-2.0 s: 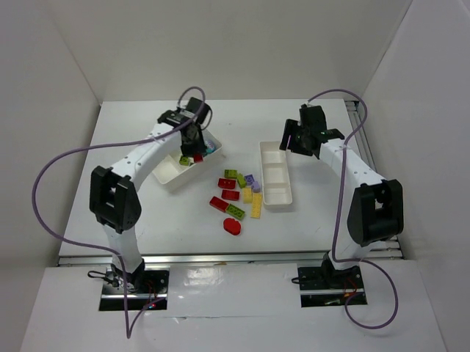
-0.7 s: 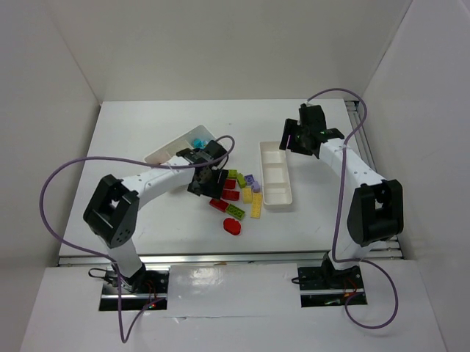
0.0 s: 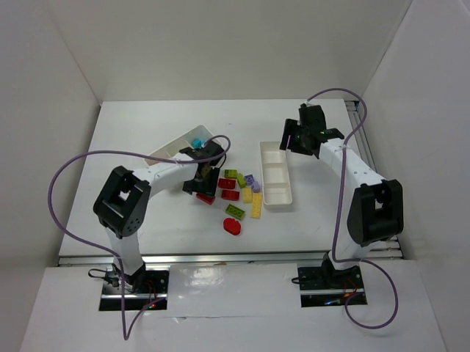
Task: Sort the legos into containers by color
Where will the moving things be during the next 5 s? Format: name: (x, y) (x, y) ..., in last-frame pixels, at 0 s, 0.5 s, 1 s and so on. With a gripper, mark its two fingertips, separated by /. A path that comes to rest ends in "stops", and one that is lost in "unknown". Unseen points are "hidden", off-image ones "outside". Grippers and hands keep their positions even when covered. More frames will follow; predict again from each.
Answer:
rectangular red brick: (206, 197) (201, 197) (201, 197) (201, 196) (205, 188) (163, 165) (164, 174) (164, 174) (164, 174) (164, 174) hidden
rounded red brick: (232, 226) (232, 226) (232, 226) (232, 226) (232, 226) (232, 226) (232, 226) (232, 226) (232, 226) (229, 221) (197, 184)
robot's left gripper: (192, 194)/(208, 197) (187, 195)/(210, 194) (193, 199)/(214, 192) (197, 200)/(205, 196) (201, 185)/(208, 184) (158, 166)/(165, 162) (182, 163)/(203, 159) (214, 205)/(234, 215) (222, 219)/(238, 234) (224, 215)/(237, 226) (190, 164)/(208, 164)
robot's right gripper: (281, 147)/(296, 150) (280, 147)/(296, 150) (280, 148)/(296, 150) (280, 148)/(296, 151) (280, 148)/(296, 151) (279, 149)/(294, 151) (276, 150)/(291, 152) (286, 155)/(302, 159) (295, 152)/(312, 158) stops

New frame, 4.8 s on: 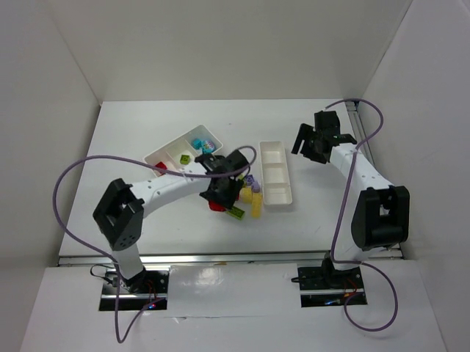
rounded red brick: (217, 205) (168, 153) (171, 166) (173, 169) hidden hidden (173, 169) (173, 169) hidden hidden hidden
rectangular red brick: (230, 195) (230, 195) (230, 195) (230, 195) (230, 195) (227, 194) (186, 156) (162, 161) hidden hidden (159, 162)
robot's left gripper: (210, 200)/(226, 207) (160, 153)/(176, 147) (159, 163)/(180, 155) (213, 191)/(235, 197) (219, 195)/(240, 200) (219, 195)/(235, 198) (185, 157)/(202, 155) (148, 160)/(170, 155) (198, 166)/(220, 169) (215, 184)/(236, 188) (216, 185)/(235, 189)

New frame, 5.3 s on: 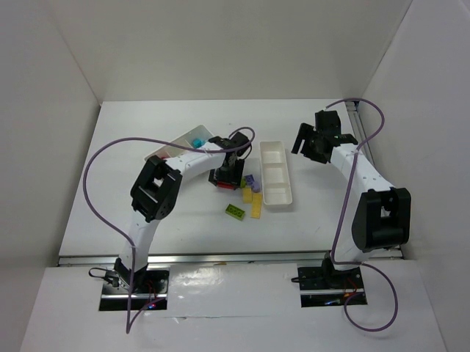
rectangular red brick: (225, 184) (189, 164) (166, 164) (168, 171) stops
robot's left gripper: (217, 185)/(233, 188) (188, 151)/(205, 150) (151, 169)/(174, 165) (163, 154)/(186, 150) (167, 144)/(190, 139) (166, 145)/(189, 140) (164, 145)/(186, 139) (148, 146)/(169, 138) (151, 148)/(172, 140) stops
robot's right gripper: (293, 151)/(311, 158) (293, 151)/(311, 158) (292, 151)/(309, 158) (256, 157)/(273, 157) (227, 179)/(240, 174) (237, 183)/(246, 180) (239, 179)/(244, 177) (230, 167)/(235, 164) (227, 181)/(237, 176) (227, 182)/(237, 177) (234, 180)/(251, 175)

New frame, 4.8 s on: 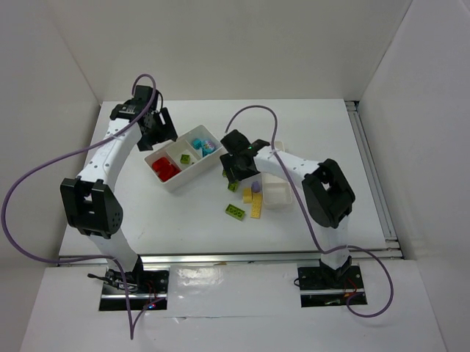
small lime green brick: (234, 186) (236, 186) (239, 185) (243, 184) (247, 182) (247, 182) (240, 186) (240, 186) hidden hidden (184, 164)
robot's left gripper: (153, 148)/(173, 140) (153, 149)/(173, 141) (155, 149)/(175, 141) (156, 149)/(175, 141) (158, 149)/(177, 141) (157, 149)/(177, 141) (157, 148)/(176, 141) (157, 149)/(176, 142) (157, 149)/(176, 142) (133, 143)/(152, 132) (130, 145)/(149, 133)
robot's right gripper: (233, 181)/(249, 175) (227, 186)/(240, 182) (223, 187)/(240, 183) (227, 187)/(245, 182) (231, 185)/(251, 179) (226, 188)/(245, 183) (219, 184)/(238, 176) (228, 187)/(247, 179) (231, 188)/(242, 185) (199, 142)/(211, 138) (175, 151)/(192, 143)

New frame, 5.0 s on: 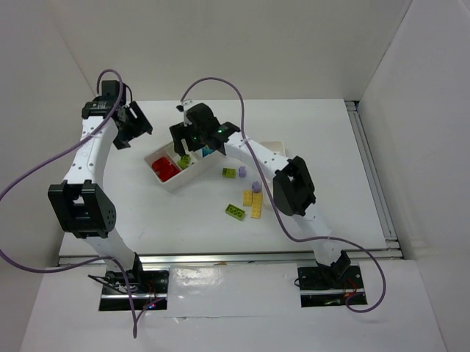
long lime green brick: (235, 212) (235, 212) (235, 212) (224, 199) (193, 163) (183, 155) stops
robot's right gripper: (175, 150)/(192, 142) (215, 171)/(234, 163) (224, 212)/(237, 202) (229, 210)/(235, 205) (189, 154)/(195, 149) (177, 157)/(191, 148) (218, 150)/(234, 145) (223, 180)/(238, 175) (223, 176)/(239, 170) (226, 174)/(238, 169) (200, 148)/(213, 143)

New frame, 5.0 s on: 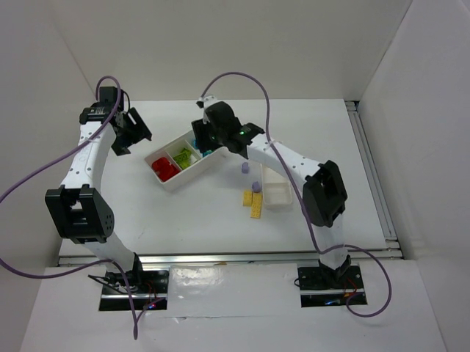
square purple brick: (245, 168) (245, 168) (245, 168) (245, 168) hidden hidden hidden hidden hidden (267, 152) hidden
robot's left gripper: (130, 151)/(148, 139) (128, 150)/(146, 138) (128, 150)/(146, 138) (130, 149)/(148, 137) (130, 149)/(148, 137) (133, 148)/(151, 137) (135, 148)/(153, 137) (137, 148)/(155, 137) stops
robot's right gripper: (197, 146)/(210, 140) (172, 144)/(190, 135) (223, 143)/(241, 140) (237, 169)/(249, 168) (239, 165)/(244, 164) (269, 141)/(274, 142) (266, 146)/(281, 148) (237, 170)/(250, 167) (245, 182)/(261, 178) (254, 188)/(260, 187) (266, 149)/(272, 149)

